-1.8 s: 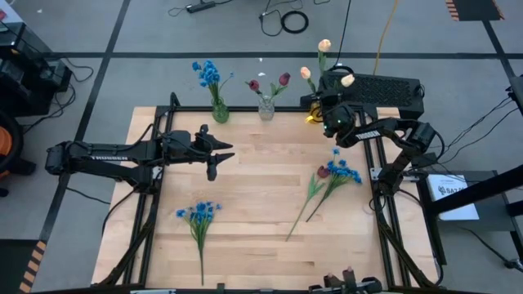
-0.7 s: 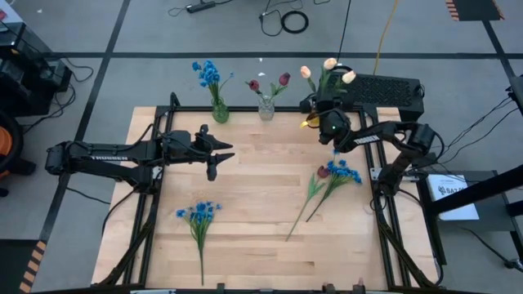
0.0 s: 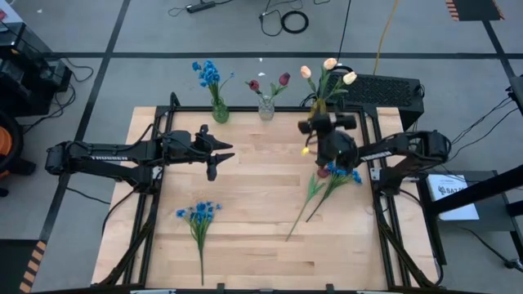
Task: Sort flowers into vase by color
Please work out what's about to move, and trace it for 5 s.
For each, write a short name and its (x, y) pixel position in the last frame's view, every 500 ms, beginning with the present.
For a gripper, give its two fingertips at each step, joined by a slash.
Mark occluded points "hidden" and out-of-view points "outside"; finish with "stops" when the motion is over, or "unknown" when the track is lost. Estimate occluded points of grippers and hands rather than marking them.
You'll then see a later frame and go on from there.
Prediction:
blue flower bunch: (199, 227) (199, 227) (199, 227) (199, 227) (199, 227) (199, 227) (199, 227) (200, 226) (205, 224) (209, 221) (214, 201)
robot's left gripper: (233, 146)/(234, 154) (233, 146)/(235, 153) (234, 147)/(236, 154) (243, 152)/(244, 159) (278, 177)/(279, 181) (258, 205)/(260, 209) (214, 236)/(217, 239) (194, 249)/(203, 254) (196, 244)/(208, 249) (198, 239)/(208, 243) (207, 224)/(208, 224)
robot's right gripper: (319, 105)/(333, 103) (292, 150)/(305, 143) (277, 199)/(279, 187) (305, 183)/(306, 174) (312, 172)/(315, 164) (313, 172)/(315, 164) (313, 170)/(315, 161) (310, 169)/(312, 160) (306, 172)/(308, 163) (300, 171)/(302, 163) (298, 174)/(300, 166)

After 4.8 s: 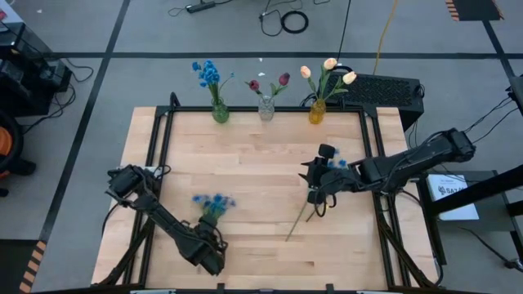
blue flower bunch: (212, 219) (218, 175) (225, 130) (235, 90) (251, 86) (255, 116) (257, 136) (260, 140) (261, 141) (262, 138) (264, 130)
robot's left gripper: (203, 231)/(208, 234) (210, 207)/(211, 208) (213, 134)/(214, 134) (234, 103)/(235, 104) (243, 94)/(244, 95) (254, 127)/(254, 128) (253, 145)/(253, 147) (253, 147)/(253, 148) (253, 148)/(253, 149) (252, 147)/(252, 149) (245, 136)/(246, 148)
robot's right gripper: (299, 173)/(301, 165) (298, 175)/(300, 166) (293, 169)/(295, 161) (292, 162)/(295, 154) (289, 162)/(291, 154) (270, 142)/(274, 131) (262, 148)/(262, 127) (252, 153)/(249, 132) (244, 152)/(242, 140) (243, 149)/(242, 144) (243, 143)/(243, 142)

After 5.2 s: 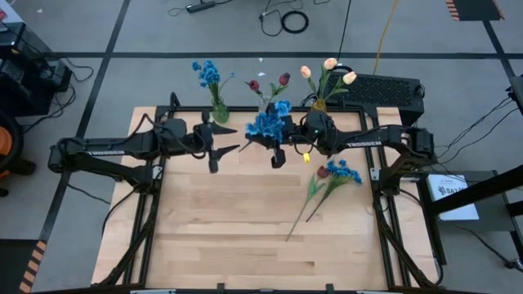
blue flower bunch: (265, 127) (266, 105) (264, 103) (264, 102) (264, 102) (253, 109) (256, 122) (258, 132) (258, 132) (255, 128) (257, 117)
robot's left gripper: (238, 132)/(240, 145) (239, 120)/(245, 132) (245, 115)/(252, 127) (249, 119)/(251, 123) (249, 121)/(250, 122) (238, 130)/(238, 131) (241, 146)/(241, 147) (246, 147)/(246, 148) (246, 146)/(246, 147) (245, 145)/(245, 146) (240, 137)/(241, 145)
robot's right gripper: (246, 136)/(246, 135) (248, 110)/(248, 110) (247, 109)/(247, 109) (247, 108)/(247, 108) (246, 110)/(247, 109) (250, 137)/(251, 120) (247, 148)/(242, 130) (249, 152)/(243, 134) (247, 146)/(245, 138) (245, 140)/(244, 137) (245, 132)/(245, 129)

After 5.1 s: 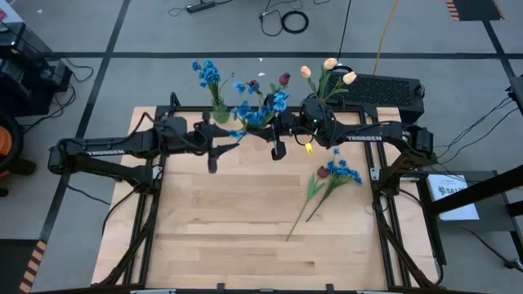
blue flower bunch: (257, 115) (262, 95) (264, 91) (264, 90) (264, 90) (264, 90) (264, 90) (264, 90) (264, 90) (261, 84) (251, 82)
robot's left gripper: (237, 134)/(239, 144) (213, 107)/(221, 114) (203, 102)/(216, 107) (204, 93)/(218, 98) (209, 89)/(222, 94) (209, 89)/(222, 94) (209, 89)/(223, 94) (210, 88)/(224, 91) (215, 84)/(226, 88) (217, 83)/(222, 84) (218, 80)/(220, 81)
robot's right gripper: (245, 130)/(245, 128) (251, 109)/(251, 107) (254, 106)/(254, 103) (254, 104)/(254, 102) (254, 105)/(254, 103) (254, 105)/(254, 103) (254, 105)/(254, 103) (254, 105)/(254, 103) (254, 105)/(254, 103) (251, 95)/(252, 93) (240, 91)/(241, 90)

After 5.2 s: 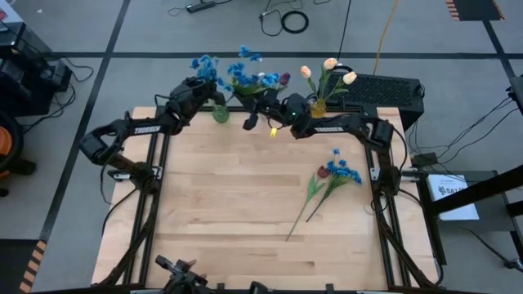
blue flower bunch: (246, 82) (234, 95) (222, 108) (217, 115) (222, 110) (232, 92) (230, 98) (231, 89) (235, 83) (237, 79) (237, 79)
dark red tulip: (257, 93) (252, 98) (248, 102) (246, 104) (245, 103) (246, 103) (246, 103) (245, 101) (245, 100) (246, 99) (249, 96)
robot's right gripper: (235, 90)/(235, 88) (227, 92)/(228, 90) (220, 107)/(221, 105) (217, 116)/(217, 115) (221, 109)/(222, 108) (233, 90)/(234, 89) (230, 105)/(231, 104) (231, 96)/(232, 95) (236, 87)/(236, 86) (238, 85)/(238, 84) (241, 84)/(241, 83)

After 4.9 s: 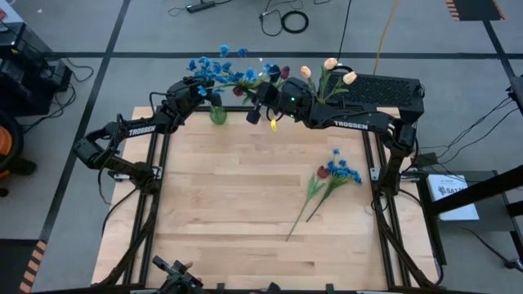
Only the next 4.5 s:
blue flower bunch: (236, 79) (238, 78) (240, 83) (241, 88) (237, 94) (229, 101) (224, 106) (223, 106) (224, 102) (224, 100)
dark red tulip: (247, 97) (256, 91) stops
robot's left gripper: (212, 81)/(214, 81) (212, 81)/(214, 81) (212, 81)/(214, 82) (213, 81)/(215, 81) (212, 82)/(214, 83) (211, 82)/(212, 83) (210, 83)/(214, 84) (206, 80)/(215, 83) (188, 73)/(202, 80) (186, 75)/(200, 83)
robot's right gripper: (240, 85)/(240, 84) (244, 83)/(244, 82) (249, 80)/(250, 79) (250, 81)/(250, 80) (236, 101)/(237, 100) (226, 104)/(227, 103) stops

